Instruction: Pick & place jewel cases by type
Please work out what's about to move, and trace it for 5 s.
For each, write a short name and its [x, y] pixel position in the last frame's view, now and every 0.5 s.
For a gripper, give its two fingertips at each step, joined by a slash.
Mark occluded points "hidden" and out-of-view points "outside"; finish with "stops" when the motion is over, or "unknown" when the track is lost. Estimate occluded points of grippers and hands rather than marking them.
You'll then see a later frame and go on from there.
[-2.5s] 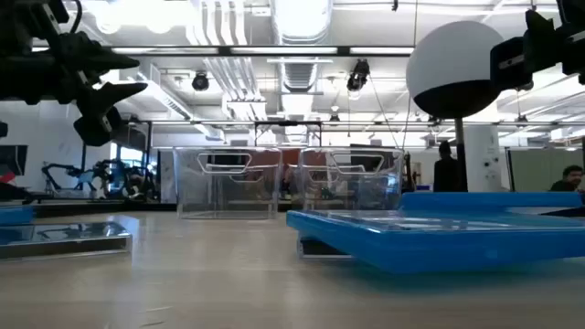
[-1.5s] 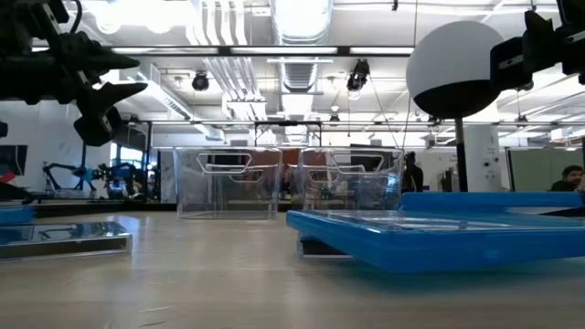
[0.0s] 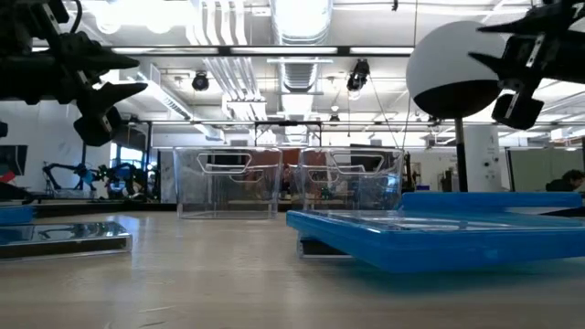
blue Blu-ray case: [484, 203] [484, 203] [484, 203] [483, 203] [481, 203] [478, 203] [471, 203] [458, 202] [427, 189] [411, 164] [414, 111]
robot's left gripper: [140, 89]/[134, 71] [147, 94]/[146, 75] [150, 101]/[151, 83] [151, 30]/[149, 11] [211, 55]/[213, 39] [273, 85]/[279, 75] [337, 146]/[345, 139] [377, 192]/[387, 187] [374, 179]/[384, 175] [373, 151]/[383, 145] [329, 40]/[337, 31]
robot's right gripper: [470, 37]/[465, 55] [464, 117]/[473, 132] [541, 160]/[574, 174] [500, 198]/[549, 226] [492, 203]/[542, 230] [471, 212]/[514, 239] [467, 209]/[505, 235] [450, 196]/[482, 222] [432, 166]/[436, 171] [424, 154]/[427, 158] [438, 72]/[439, 75]

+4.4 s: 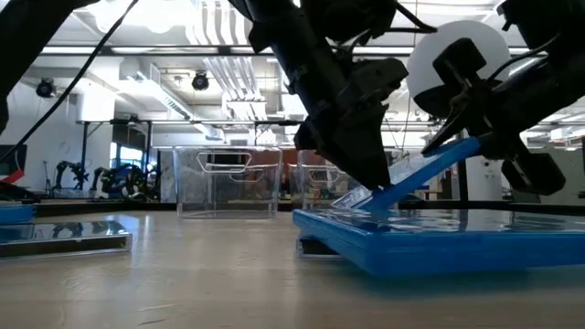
blue Blu-ray case: [408, 176] [425, 114] [372, 97] [349, 157] [345, 195] [350, 209] stops
robot's left gripper: [375, 169]/[385, 164] [340, 55]/[349, 45] [281, 18]/[288, 11] [236, 16]/[244, 10] [207, 39]/[216, 34] [208, 46]/[216, 39] [206, 67]/[211, 58] [183, 88]/[187, 79] [144, 122]/[146, 114] [110, 134]/[109, 128] [117, 133]/[116, 127]
robot's right gripper: [422, 157]/[426, 163] [443, 99]/[444, 102] [386, 83]/[387, 84] [346, 143]/[350, 148] [357, 133]/[377, 142] [399, 83]/[415, 100] [452, 105]/[464, 132] [486, 166]/[498, 186] [448, 176]/[476, 194] [525, 185]/[545, 193] outside

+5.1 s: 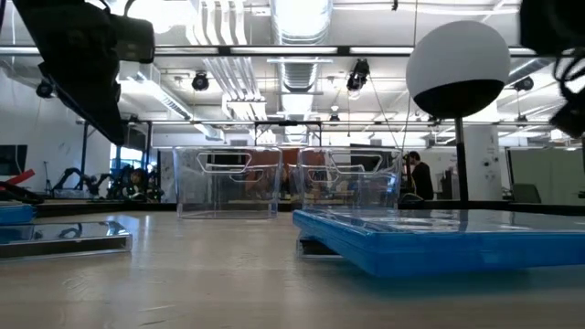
clear plastic bin: [228, 182] [228, 182] [228, 182] [228, 182] [228, 182] [228, 182] [228, 182] [234, 182] [240, 182] stops
robot's left gripper: [118, 133]/[118, 127] [122, 131]/[123, 125] [127, 129]/[128, 122] [145, 121]/[148, 113] [201, 97]/[210, 84] [261, 93]/[270, 78] [305, 156]/[318, 147] [271, 187]/[281, 186] [298, 189]/[310, 185] [289, 187]/[303, 182] [304, 212]/[320, 205]
robot's right gripper: outside outside outside outside/[563, 188] [516, 204]/[552, 216] [497, 213]/[528, 225] [457, 212]/[485, 227] [443, 212]/[473, 237] [415, 210]/[444, 233] [410, 204]/[438, 228] [422, 213]/[450, 236]

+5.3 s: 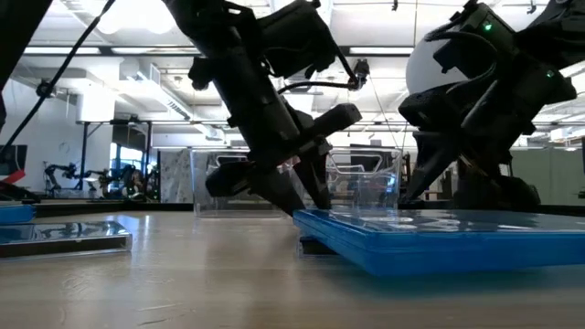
clear CD jewel case: hidden [355, 224] [338, 224] [327, 224] [325, 224] [322, 224] [330, 224] [347, 224] [346, 224] [340, 211] [329, 186]
blue Blu-ray case: [445, 238] [441, 239] [441, 242] [441, 243] [441, 243] [441, 243] [442, 245] [446, 249] stops
CD jewel case with black tray: [377, 243] [371, 245] [368, 247] [367, 249] stops
robot's left gripper: [316, 220]/[332, 212] [286, 219]/[301, 215] [266, 164]/[279, 160] [248, 195]/[262, 188] [247, 210]/[262, 202] [265, 217]/[280, 208] [283, 176]/[296, 163] [284, 146]/[296, 134] [264, 199]/[278, 189] [282, 211]/[296, 201] [286, 206]/[300, 195]
robot's right gripper: [413, 217]/[439, 239] [384, 89]/[396, 125] [417, 177]/[444, 201] [392, 212]/[422, 234] [368, 219]/[398, 243] [366, 217]/[396, 242] [382, 214]/[410, 237] [407, 213]/[431, 233] [392, 215]/[422, 234] [385, 202]/[410, 224] [350, 102]/[365, 133]

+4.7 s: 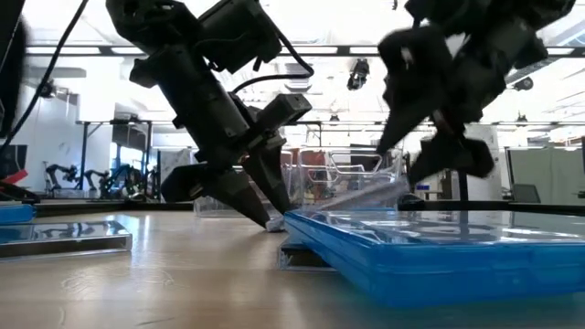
clear CD jewel case: [336, 203] [323, 175] [306, 163] [289, 161] [292, 163] [297, 161] [302, 159] [308, 157] [316, 157] [336, 163] [347, 175]
robot's left gripper: [278, 213]/[292, 203] [285, 207]/[300, 196] [282, 208]/[297, 197] [270, 214]/[285, 203] [269, 212]/[284, 202] [278, 207]/[292, 197] [279, 207]/[293, 198] [286, 203]/[299, 194] [292, 207]/[305, 198] [306, 193]/[318, 183] [297, 200]/[310, 191]
robot's right gripper: [373, 153]/[393, 181] [336, 91]/[349, 125] [299, 56]/[309, 99] [267, 37]/[271, 80] [319, 87]/[331, 121] [333, 112]/[350, 143] [309, 92]/[325, 126] [309, 88]/[333, 138] [313, 89]/[337, 139] [324, 103]/[350, 149] [336, 128]/[361, 160]

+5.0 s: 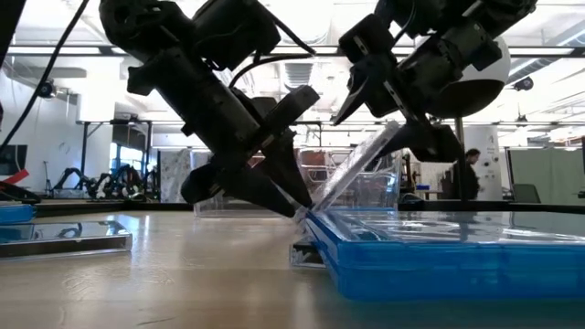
clear CD jewel case: [347, 175] [350, 179] [348, 177] [347, 135] [346, 93] [291, 121] [235, 148] [234, 173] [239, 200] [239, 212] [239, 212]
robot's left gripper: [297, 200]/[310, 191] [294, 204]/[307, 195] [295, 204]/[307, 194] [293, 173]/[305, 162] [246, 80]/[256, 68] [199, 3]/outside outside outside outside [189, 31]/[194, 19] [201, 61]/[206, 46]
robot's right gripper: [336, 128]/[361, 160] [347, 159]/[362, 175] [351, 168]/[356, 173] [353, 152]/[355, 155] [348, 87]/[350, 90] [266, 90]/[267, 92] [232, 145]/[233, 148] [237, 154]/[249, 164] [267, 116]/[287, 134] [372, 77]/[379, 90] [547, 104]/[531, 127]

